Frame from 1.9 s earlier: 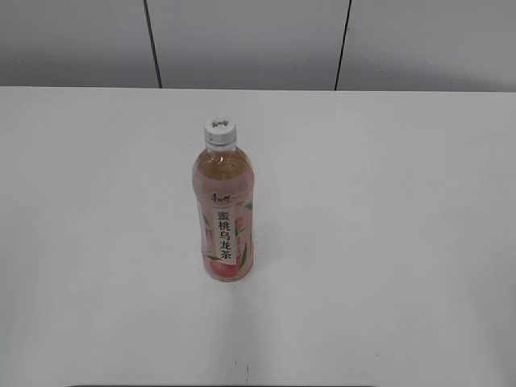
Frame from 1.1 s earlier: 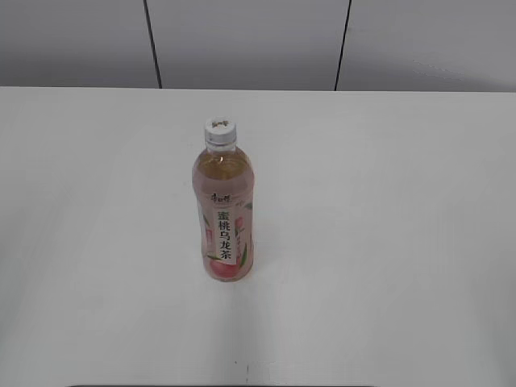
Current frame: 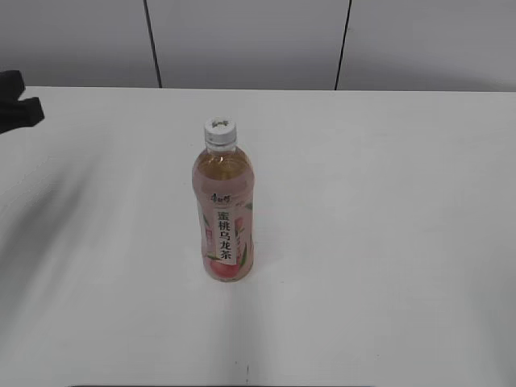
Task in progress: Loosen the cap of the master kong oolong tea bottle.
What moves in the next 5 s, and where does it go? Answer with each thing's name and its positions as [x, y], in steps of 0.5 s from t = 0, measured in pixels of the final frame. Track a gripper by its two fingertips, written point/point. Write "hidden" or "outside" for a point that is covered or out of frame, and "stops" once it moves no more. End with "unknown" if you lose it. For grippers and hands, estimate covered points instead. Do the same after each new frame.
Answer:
robot's left gripper: [10, 87]/[31, 88] [94, 135]/[111, 140] [110, 171]/[143, 188] [141, 193]/[169, 223] [160, 189]/[185, 222] [169, 182]/[192, 216] [191, 178]/[214, 214] [210, 184]/[233, 217] [227, 172]/[249, 205] [231, 172]/[249, 200] [231, 173]/[249, 198]

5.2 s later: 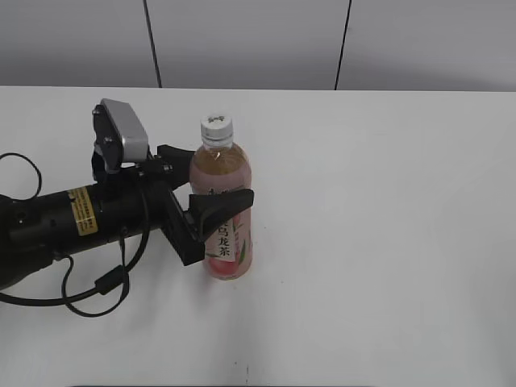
pink oolong tea bottle: [223, 204] [223, 204] [223, 204] [223, 204] [223, 204] [223, 204] [227, 212] [233, 232] [235, 240] stops
white bottle cap: [217, 127] [217, 127] [217, 127] [217, 127] [217, 127] [217, 127] [223, 135] [231, 154] [233, 163] stops
robot's left gripper: [231, 172]/[248, 197] [231, 172]/[248, 197] [231, 172]/[248, 197] [230, 171]/[248, 197] [230, 171]/[248, 196] [231, 172]/[248, 198] [239, 183]/[254, 212] [246, 200]/[257, 233] [250, 210]/[259, 245] stops
robot's right gripper: outside outside outside outside outside [423, 17]/[454, 11] [318, 50]/[342, 36] [295, 40]/[314, 27] [242, 69]/[260, 49] [198, 95]/[227, 77] [220, 136]/[252, 119]

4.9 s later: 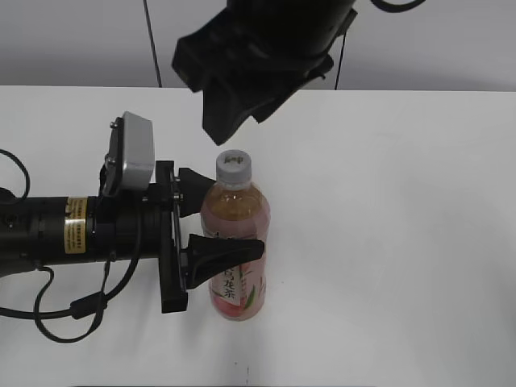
robot's right gripper: [219, 130]/[252, 113] [215, 152]/[248, 135] [213, 165]/[248, 144] [215, 165]/[247, 145] [215, 165]/[245, 145] [216, 166]/[246, 146] [219, 176]/[243, 159] [227, 175]/[241, 157] [235, 178]/[231, 155] [244, 177]/[222, 157] [248, 172]/[218, 161]

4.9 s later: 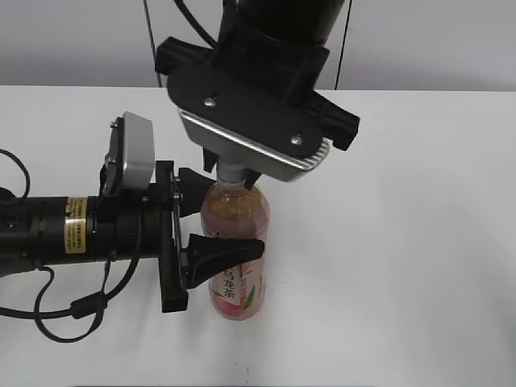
robot's right gripper: [248, 172]/[218, 161] [249, 170]/[218, 162] [245, 173]/[214, 163] [243, 187]/[199, 156] [226, 157]/[202, 110] [205, 115]/[233, 80] [204, 70]/[251, 54] [224, 128]/[258, 119] [217, 143]/[259, 128] [217, 166]/[257, 149] [216, 170]/[256, 153]

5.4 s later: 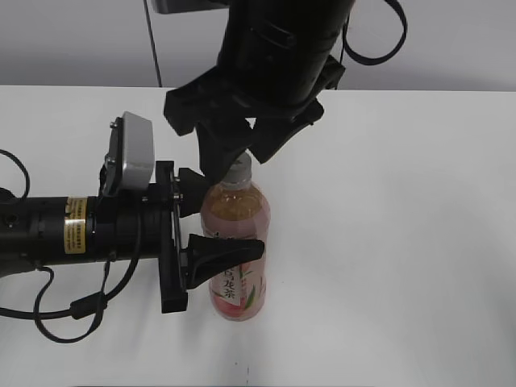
robot's right gripper: [216, 170]/[254, 154] [215, 163]/[245, 151] [204, 163]/[241, 147] [202, 164]/[244, 145] [207, 164]/[246, 146] [221, 173]/[246, 160] [226, 175]/[243, 158] [237, 178]/[232, 155] [244, 176]/[223, 155] [247, 175]/[221, 157] [248, 173]/[221, 157]

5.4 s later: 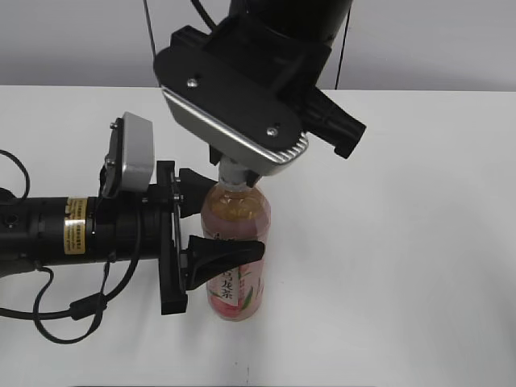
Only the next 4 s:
white bottle cap: [235, 167] [236, 166] [235, 165] [237, 159] [265, 135] [356, 92] [409, 142] [428, 232] [422, 274]
robot's right gripper: [250, 170]/[222, 154] [251, 168]/[221, 155] [246, 165]/[215, 155] [253, 161]/[222, 152] [275, 140]/[246, 128] [369, 104]/[357, 85] [427, 141]/[432, 128] [423, 259]/[433, 250] [414, 279]/[442, 265]

